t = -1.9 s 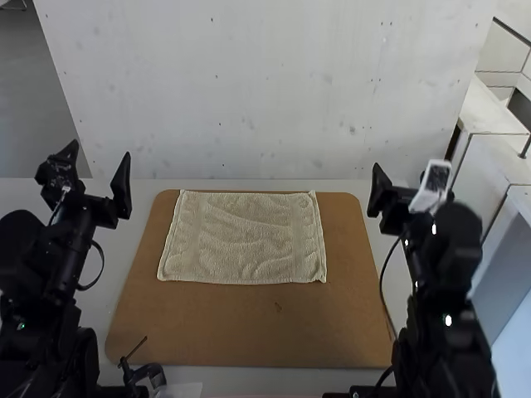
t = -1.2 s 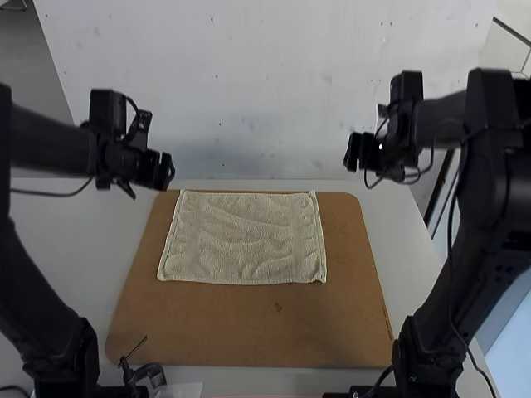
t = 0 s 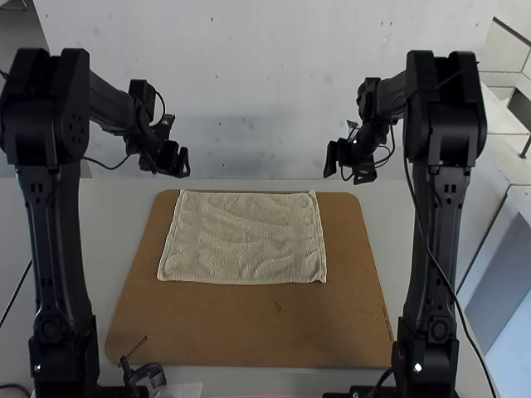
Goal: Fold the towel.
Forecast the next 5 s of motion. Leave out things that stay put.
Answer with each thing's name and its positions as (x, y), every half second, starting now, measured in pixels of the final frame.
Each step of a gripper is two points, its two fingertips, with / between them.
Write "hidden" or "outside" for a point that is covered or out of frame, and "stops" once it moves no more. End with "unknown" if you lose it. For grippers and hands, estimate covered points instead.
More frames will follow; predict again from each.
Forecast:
left gripper: (154, 173)/(188, 175) (150, 176)/(183, 178) (149, 176)/(181, 177) (148, 176)/(181, 177) (146, 176)/(180, 176) (143, 176)/(177, 176) (143, 178)/(177, 178) (147, 181)/(181, 181) (156, 192)/(188, 195) (166, 196)/(195, 200) (170, 196)/(193, 200)
right gripper: (324, 177)/(355, 183) (304, 191)/(330, 195) (307, 192)/(328, 197) (307, 197)/(325, 199) (305, 198)/(319, 200) (305, 197)/(314, 198) (309, 197)/(314, 199) stops

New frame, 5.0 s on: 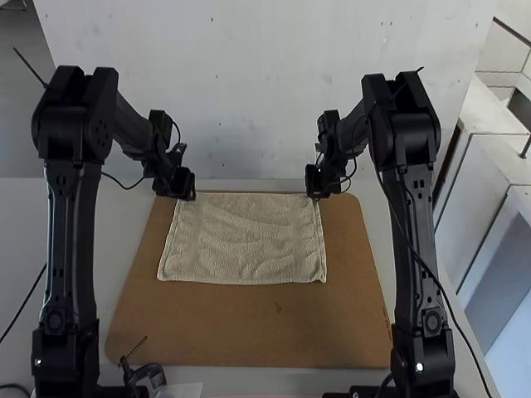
beige towel: (245, 238) (245, 238) (244, 237) (244, 237) (244, 236) (244, 231) (243, 235) (244, 240) (244, 249) (243, 257) (243, 260)
left gripper: (170, 196)/(193, 200) (169, 197)/(188, 199) (176, 197)/(185, 197) (179, 197)/(184, 197) (178, 194)/(183, 194) (173, 187)/(178, 186) (166, 199)/(171, 197) (161, 214)/(166, 211) (159, 227)/(164, 225) (162, 240)/(167, 238) (164, 249)/(169, 246)
right gripper: (311, 197)/(314, 199) (311, 197)/(314, 199) (311, 198)/(314, 200) (311, 198)/(314, 200) (312, 190)/(315, 192) (314, 185)/(318, 187) (320, 193)/(324, 195) (327, 211)/(330, 213) (330, 229)/(334, 231) (326, 248)/(329, 250) (323, 258)/(326, 260)

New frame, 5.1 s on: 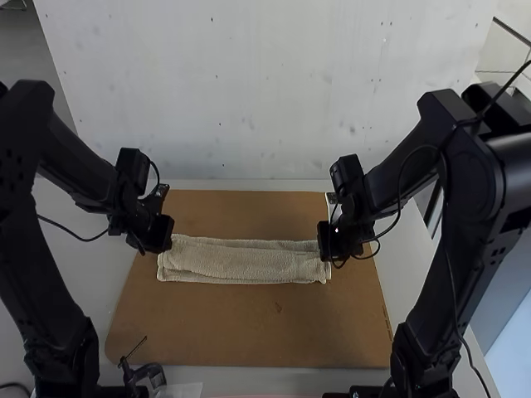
left gripper: (164, 250)/(169, 248) (164, 250)/(169, 248) (152, 251)/(176, 246) (143, 252)/(180, 244) (139, 253)/(179, 239) (138, 254)/(179, 239) (138, 255)/(179, 240) (138, 256)/(179, 241) (138, 256)/(179, 239) (137, 255)/(179, 235) (137, 255)/(179, 234)
right gripper: (322, 260)/(325, 261) (319, 249)/(323, 250) (319, 249)/(323, 250) (320, 248)/(327, 250) (323, 245)/(337, 248) (321, 251)/(339, 254) (317, 258)/(339, 262) (315, 259)/(337, 263) (312, 255)/(328, 260) (304, 258)/(314, 261) (315, 257)/(322, 259)

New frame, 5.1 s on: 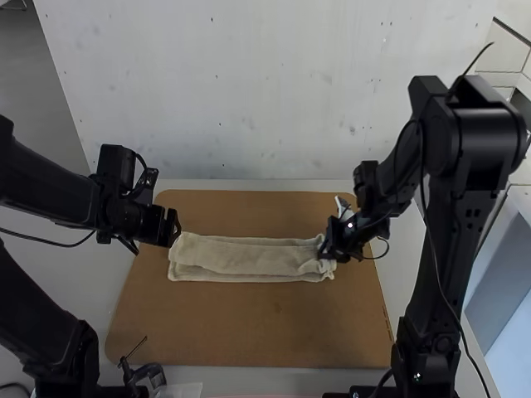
beige towel: (251, 259) (305, 253) (331, 246) (357, 239) (348, 234) (335, 234) (332, 236) stops
right gripper: (319, 256)/(324, 259) (373, 257)/(377, 260) (394, 239)/(399, 241) (416, 220)/(420, 223) (377, 203)/(381, 205) (328, 216)/(332, 219) (315, 223)/(319, 225) (307, 225)/(317, 229) (295, 220)/(318, 227) (296, 210)/(317, 217) (306, 221)/(314, 224)

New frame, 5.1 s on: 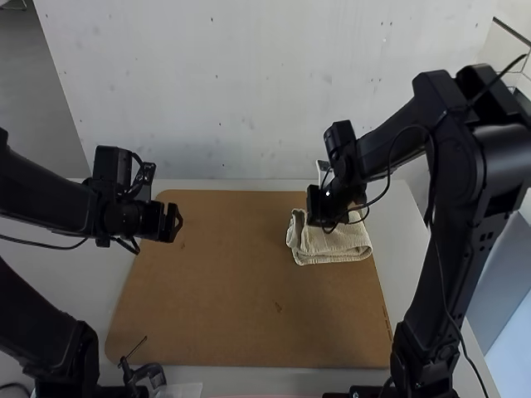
right gripper: (308, 224)/(314, 226) (294, 234)/(300, 236) (280, 240)/(299, 246) (308, 234)/(316, 237) (309, 242)/(314, 244) (313, 235)/(318, 236) (313, 231)/(318, 232) (300, 240)/(305, 242) (290, 240)/(295, 242) (286, 208)/(291, 211) (291, 221)/(296, 224)

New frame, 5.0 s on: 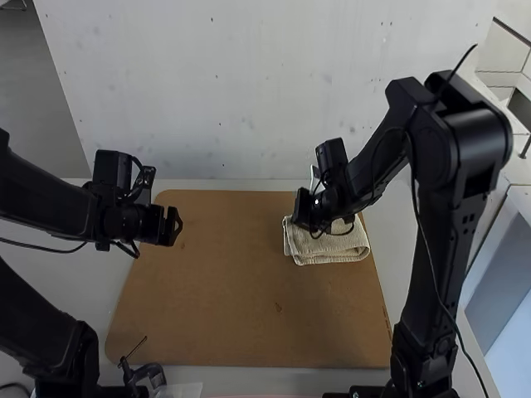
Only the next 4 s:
left gripper: (137, 258)/(182, 228) (137, 258)/(182, 228) (122, 204)/(169, 191) (107, 150)/(155, 154) (87, 137)/(140, 148) (98, 154)/(148, 171) (106, 166)/(154, 183) (102, 173)/(151, 190) (96, 179)/(147, 197)
right gripper: (291, 221)/(296, 224) (279, 237)/(284, 240) (315, 187)/(335, 193) (350, 138)/(386, 147) (379, 126)/(426, 137) (388, 164)/(436, 179) (378, 189)/(426, 201) (376, 193)/(423, 204) (377, 193)/(424, 205)

